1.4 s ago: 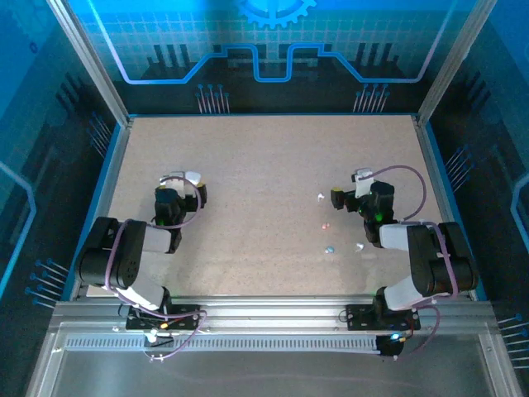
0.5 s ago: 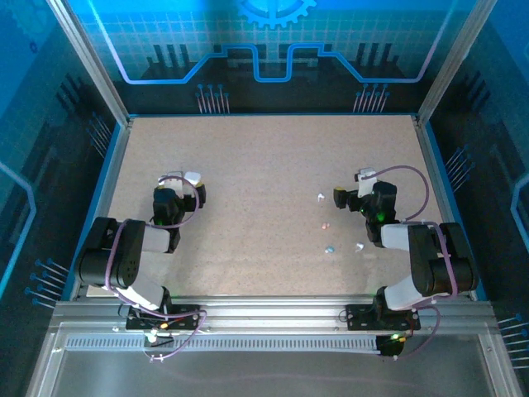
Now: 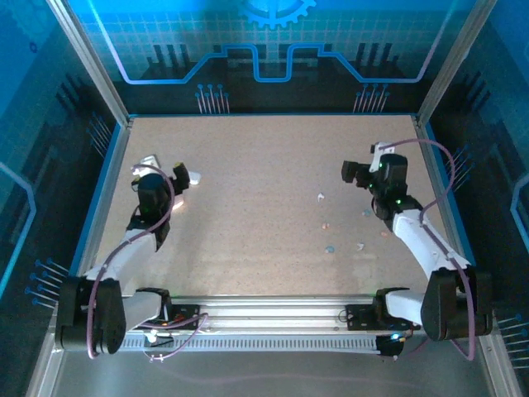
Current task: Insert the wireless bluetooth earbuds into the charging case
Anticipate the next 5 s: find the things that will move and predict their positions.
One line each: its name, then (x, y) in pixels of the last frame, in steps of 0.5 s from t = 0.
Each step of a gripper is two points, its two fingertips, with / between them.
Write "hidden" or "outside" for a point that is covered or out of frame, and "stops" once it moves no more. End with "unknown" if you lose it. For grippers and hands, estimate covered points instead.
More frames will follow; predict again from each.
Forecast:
pink charging case: (175, 203) (175, 203) (175, 203) (175, 203) (176, 203) (182, 201) hidden hidden (275, 232) stops
robot's left gripper: (147, 176)/(176, 166) (157, 193)/(182, 181) (164, 195)/(186, 185) (163, 203)/(183, 194) (167, 205)/(186, 197) (175, 205)/(190, 199) (240, 215)/(256, 216) (265, 230)/(283, 239) (251, 216)/(277, 227) (220, 206)/(243, 208) (216, 202)/(240, 204)
robot's right gripper: (349, 163)/(379, 166) (324, 174)/(346, 177) (313, 183)/(336, 184) (316, 185)/(340, 186) (317, 186)/(342, 187) (319, 185)/(344, 187) (324, 190)/(350, 193) (329, 200)/(353, 202) (308, 210)/(328, 207) (277, 245)/(292, 226) (275, 243)/(281, 228)

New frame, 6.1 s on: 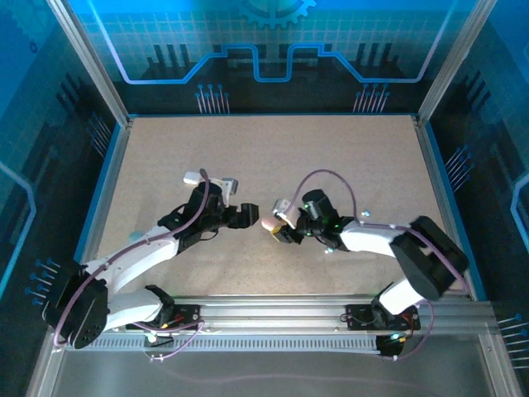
pink charging case: (271, 224) (277, 196) (278, 194) (277, 185) (276, 186) (277, 185) (278, 188) stops
robot's left gripper: (235, 208)/(256, 210) (260, 195)/(273, 194) (272, 193)/(275, 191) (272, 185)/(275, 183) (271, 185)/(274, 183) (268, 183)/(276, 183) (267, 185)/(274, 203) (272, 184)/(276, 204) (275, 186)/(278, 201) (277, 187)/(279, 201) (277, 190)/(278, 200)
robot's right gripper: (273, 230)/(277, 221) (274, 205)/(279, 194) (276, 205)/(282, 192) (278, 194)/(283, 177) (278, 196)/(282, 183) (278, 194)/(281, 182) (282, 197)/(282, 185) stops

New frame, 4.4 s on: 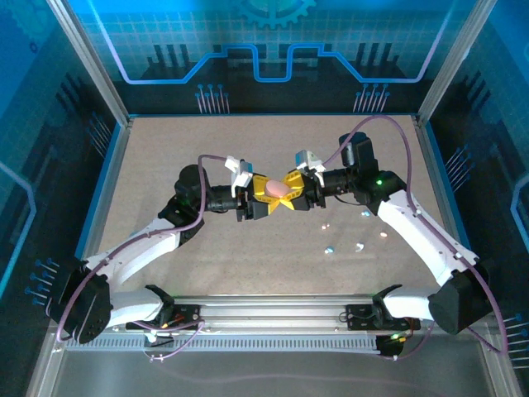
robot's right gripper: (282, 198)/(281, 187) (282, 200)/(282, 188) (282, 200)/(282, 188) (282, 200)/(282, 188) (283, 198)/(284, 184) (284, 194)/(286, 180) (284, 191)/(286, 177) (284, 190)/(287, 176) (285, 184)/(288, 171) (282, 182)/(283, 174) (281, 183)/(281, 178)

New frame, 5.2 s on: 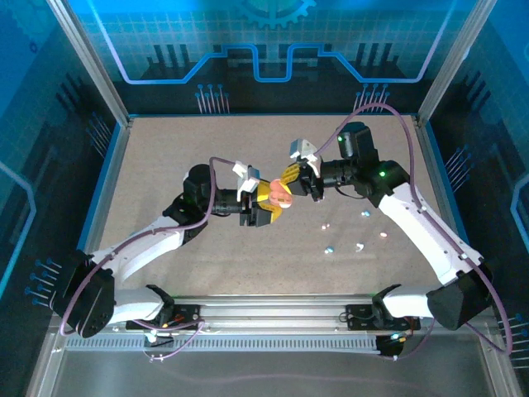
robot's right gripper: (281, 183)/(282, 180) (281, 183)/(281, 179) (281, 184)/(281, 180) (280, 183)/(281, 179) (280, 183)/(281, 179) (280, 182)/(281, 178) (280, 182)/(281, 178) (280, 181)/(281, 178) (280, 182)/(283, 173) (331, 162)/(345, 160) (343, 218)/(353, 223)

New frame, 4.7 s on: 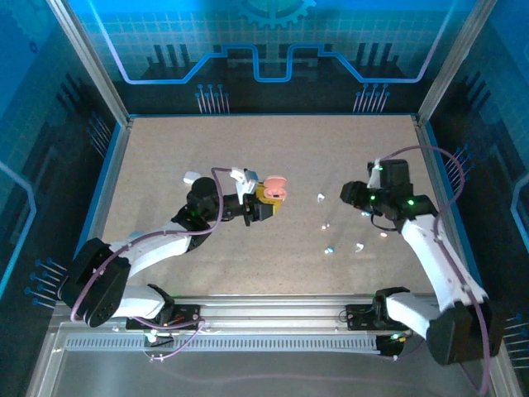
pink earbud: (325, 226) (325, 226) (325, 226) (324, 228) (324, 230) (323, 232) (321, 235) stops
robot's right gripper: (343, 192)/(354, 197) (351, 219)/(361, 224) (332, 218)/(343, 222) (317, 212)/(327, 214) (318, 222)/(327, 224) (316, 230)/(324, 231) (315, 219)/(324, 220) (314, 230)/(324, 231) (315, 232)/(325, 233) stops

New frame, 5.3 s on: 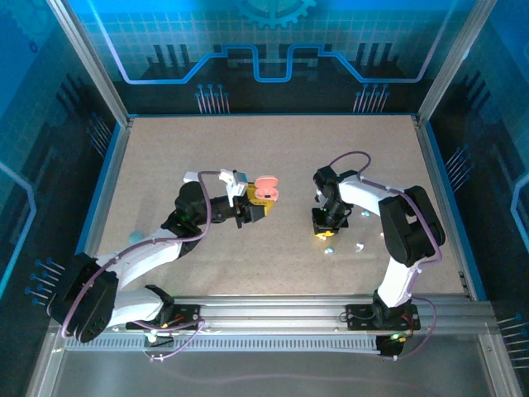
pink charging case: (266, 189) (264, 186) (263, 182) (272, 186) (276, 184) stops
pink earbud: (322, 237) (309, 211) (300, 185) (293, 181) (289, 186) (287, 189) stops
robot's left gripper: (268, 192)/(272, 201) (265, 187)/(269, 196) (264, 185)/(268, 193) (274, 189)/(278, 199) (278, 186)/(282, 196) stops
robot's right gripper: (319, 234)/(324, 234) (308, 201)/(311, 203) (300, 177)/(301, 179) (294, 175)/(294, 177) (288, 181)/(289, 182) (286, 183)/(287, 184) (285, 184)/(287, 185) (283, 185)/(286, 186) (284, 184)/(290, 185) (293, 180)/(301, 180) (382, 209)/(391, 219)

